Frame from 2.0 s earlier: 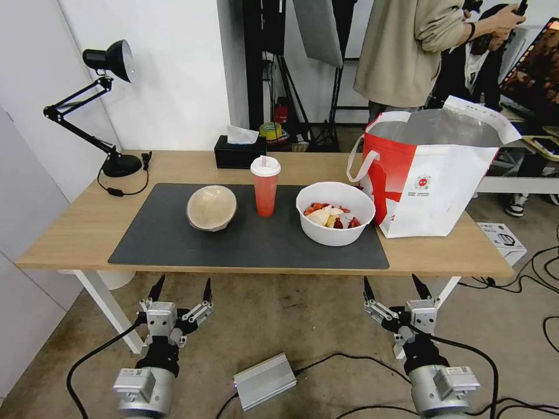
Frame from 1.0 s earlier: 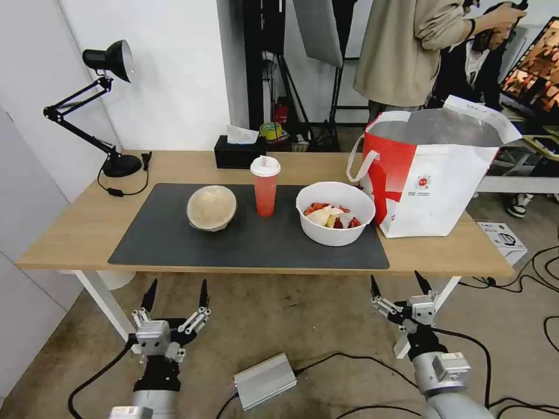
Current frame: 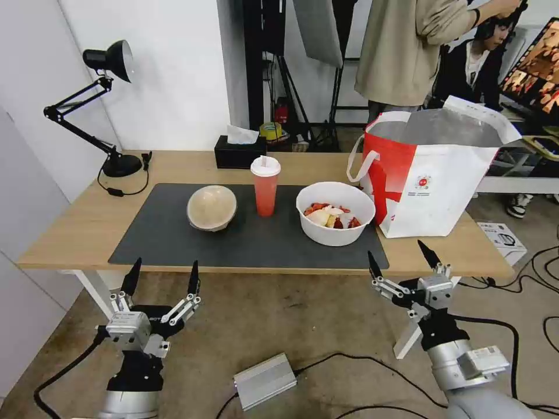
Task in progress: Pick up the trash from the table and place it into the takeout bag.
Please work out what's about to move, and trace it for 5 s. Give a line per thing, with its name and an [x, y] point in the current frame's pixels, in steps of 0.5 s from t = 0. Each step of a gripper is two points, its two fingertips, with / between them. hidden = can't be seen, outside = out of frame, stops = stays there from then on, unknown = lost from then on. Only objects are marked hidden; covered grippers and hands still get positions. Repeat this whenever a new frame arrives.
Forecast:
robot's left gripper: [139, 263]/[197, 264] [141, 263]/[198, 263] [145, 264]/[200, 265] [150, 268]/[204, 269] [152, 269]/[205, 271] [155, 270]/[207, 272] [152, 274]/[202, 275] stops
robot's right gripper: [419, 242]/[370, 253] [396, 223]/[352, 242] [373, 213]/[338, 242] [354, 214]/[328, 244] [353, 209]/[330, 238] [348, 207]/[329, 236] [330, 207]/[313, 235] [329, 211]/[312, 237] [329, 214]/[313, 239] [327, 218]/[314, 237] [321, 224]/[318, 230]

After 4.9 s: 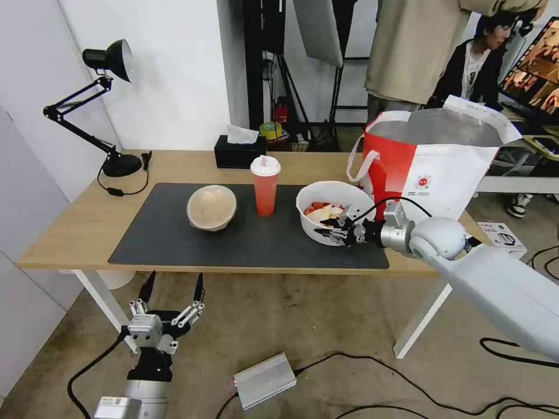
white bowl with fruit scraps: [335, 213] [339, 211] [340, 211] [337, 211] [333, 207] [329, 203] [343, 172] [385, 131] [438, 92] [473, 65] [479, 74]
robot's left gripper: [153, 275]/[202, 276] [154, 275]/[202, 276] [155, 276]/[203, 277] [155, 275]/[203, 276] [150, 277]/[197, 277] [154, 276]/[201, 277] [155, 276]/[203, 278] [156, 277]/[205, 280] [162, 278]/[211, 282] [165, 276]/[214, 281] [168, 276]/[216, 282]
robot's right gripper: [322, 223]/[317, 231] [320, 227]/[320, 228] [319, 227]/[319, 227] [313, 225]/[313, 225] [304, 221]/[304, 221] [303, 219]/[303, 219] [311, 196]/[311, 196] [350, 151]/[350, 152] [398, 118]/[398, 118] [439, 85]/[439, 86] [444, 86]/[444, 86]

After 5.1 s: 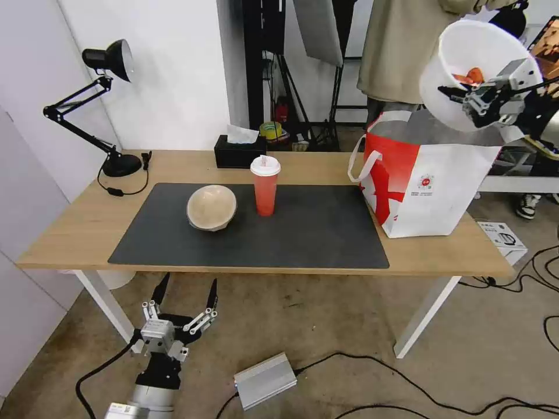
white bowl with fruit scraps: [480, 76] [469, 81] [457, 87] [454, 97] [451, 99] [452, 97] [446, 98] [443, 101] [443, 101] [425, 125] hidden
robot's left gripper: [167, 277]/[216, 282] [170, 281]/[217, 286] [170, 284]/[217, 289] [171, 287]/[217, 292] stops
robot's right gripper: [441, 88]/[441, 89] [436, 90]/[436, 90] [422, 94]/[422, 94] [420, 104]/[420, 104] [417, 105]/[417, 105] [419, 102]/[419, 102] [412, 104]/[412, 104] [410, 107]/[409, 107] [410, 107]/[410, 107] [419, 97]/[401, 112] [429, 95]/[398, 121]

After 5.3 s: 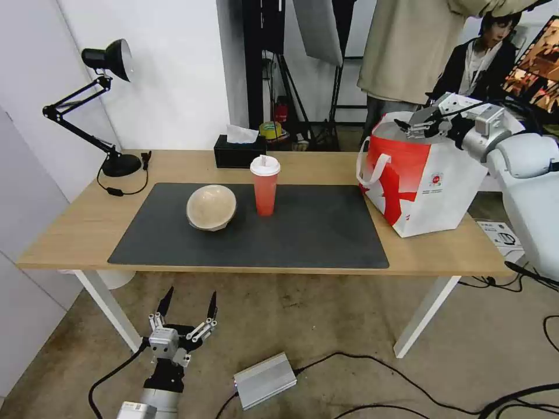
robot's left gripper: [171, 291]/[216, 295] [162, 285]/[208, 289] [153, 272]/[202, 278] [153, 260]/[203, 266] [155, 253]/[205, 258] [159, 247]/[209, 252] [161, 247]/[210, 252] [160, 248]/[209, 254] [156, 249]/[206, 254] [151, 250]/[202, 254] [143, 251]/[195, 256]
robot's right gripper: [429, 93]/[397, 119] [440, 79]/[404, 107] [443, 89]/[402, 115] [417, 132]/[377, 152] [408, 173]/[366, 188] [407, 191]/[363, 203] [404, 208]/[359, 220] [401, 225]/[357, 237] [397, 240]/[353, 252] [393, 240]/[349, 253] [380, 236]/[337, 250]

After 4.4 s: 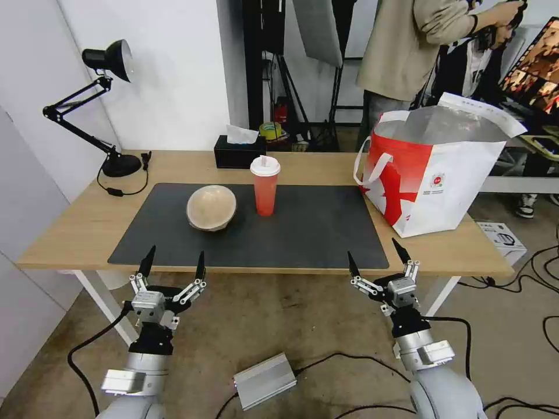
robot's left gripper: [152, 250]/[203, 254] [146, 251]/[198, 256] [135, 254]/[188, 259] [133, 258]/[186, 261] [130, 250]/[184, 253] [128, 250]/[182, 253] [125, 252]/[178, 254] stops
robot's right gripper: [394, 241]/[350, 253] [382, 236]/[339, 250] [370, 224]/[328, 241] [358, 214]/[321, 231] [336, 200]/[303, 217] [318, 196]/[287, 211] [303, 199]/[274, 214] [298, 198]/[269, 212] [295, 194]/[267, 208] [292, 192]/[264, 205] [285, 190]/[258, 202]

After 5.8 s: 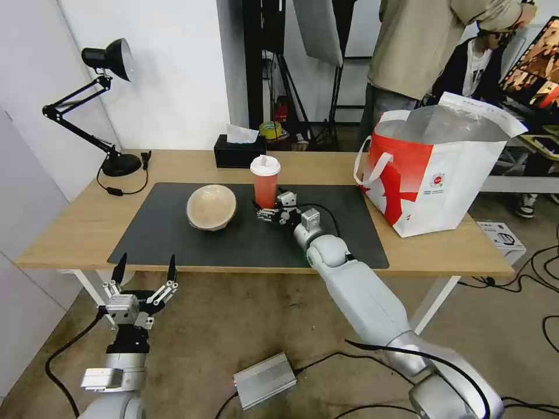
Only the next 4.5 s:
red cup with white lid: [266, 185] [266, 185] [266, 185] [266, 185] [266, 186] [266, 187] [265, 184] [263, 178] [265, 165] [274, 147]
robot's right gripper: [280, 189]/[253, 201] [279, 189]/[253, 201] [278, 189]/[252, 200] [270, 191]/[254, 198] [265, 194]/[261, 196] [265, 194]/[264, 195] [263, 191]/[262, 191] [259, 185]/[258, 185] [262, 173]/[261, 174] [268, 155]/[267, 155]

